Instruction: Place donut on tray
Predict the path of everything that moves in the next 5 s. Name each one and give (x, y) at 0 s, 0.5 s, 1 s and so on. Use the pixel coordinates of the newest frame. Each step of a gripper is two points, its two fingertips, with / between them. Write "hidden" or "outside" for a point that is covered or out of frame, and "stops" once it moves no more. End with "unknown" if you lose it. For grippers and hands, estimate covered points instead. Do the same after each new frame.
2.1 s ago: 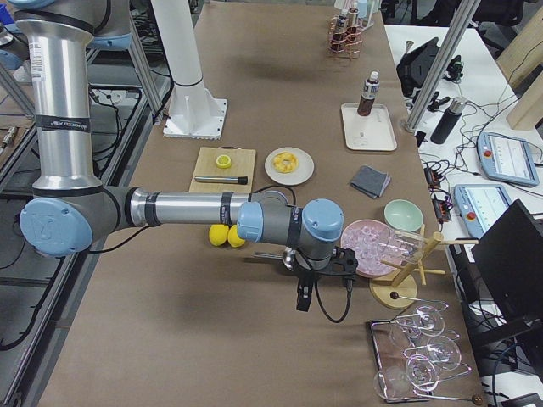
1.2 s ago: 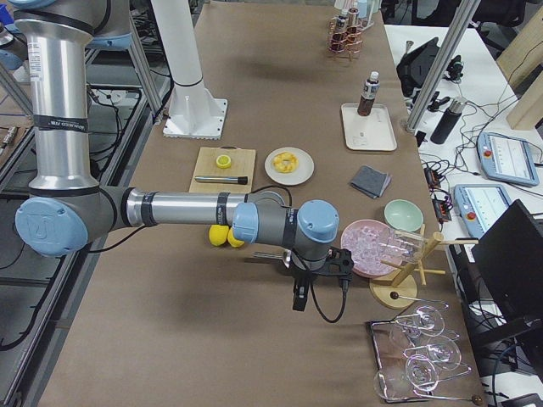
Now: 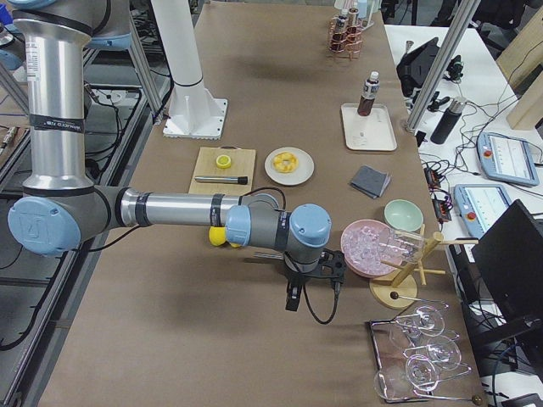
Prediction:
black robot gripper: (291, 310)/(292, 300) (291, 308)/(292, 298) (292, 305)/(293, 295) (293, 297)/(294, 287) (296, 286)/(297, 276) (298, 259)/(298, 250) (299, 217)/(299, 209) (297, 198)/(297, 190) (292, 193)/(292, 186) (287, 188)/(288, 181) (287, 188)/(288, 181)

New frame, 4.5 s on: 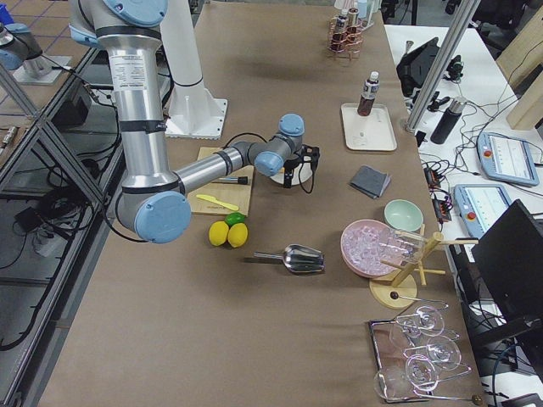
white plate with yellow donut: (289, 165) (289, 165) (289, 165) (289, 165) (289, 165) (295, 156) (306, 147) (327, 138) (346, 135) (364, 132) (370, 131)
black robot gripper: (287, 187)/(288, 181) (287, 188)/(288, 181) (287, 189)/(288, 182) (288, 190)/(288, 182) (288, 187)/(288, 182) (291, 180)/(292, 174) (300, 171)/(301, 165) (319, 161)/(321, 156) (338, 152)/(340, 148) (357, 143)/(360, 140) (363, 141)/(365, 137)

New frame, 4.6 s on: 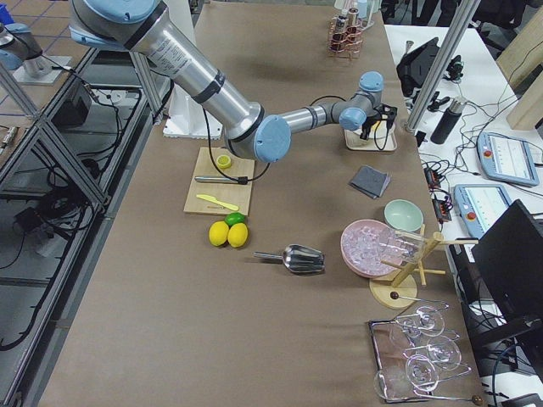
black robot gripper: (363, 141)/(366, 137) (363, 142)/(365, 137) (363, 142)/(364, 137) (362, 143)/(362, 136) (352, 143)/(353, 136) (342, 142)/(343, 136) (322, 178)/(323, 170) (313, 234)/(315, 227) (303, 261)/(305, 253) (293, 282)/(295, 273) (285, 299)/(287, 290)

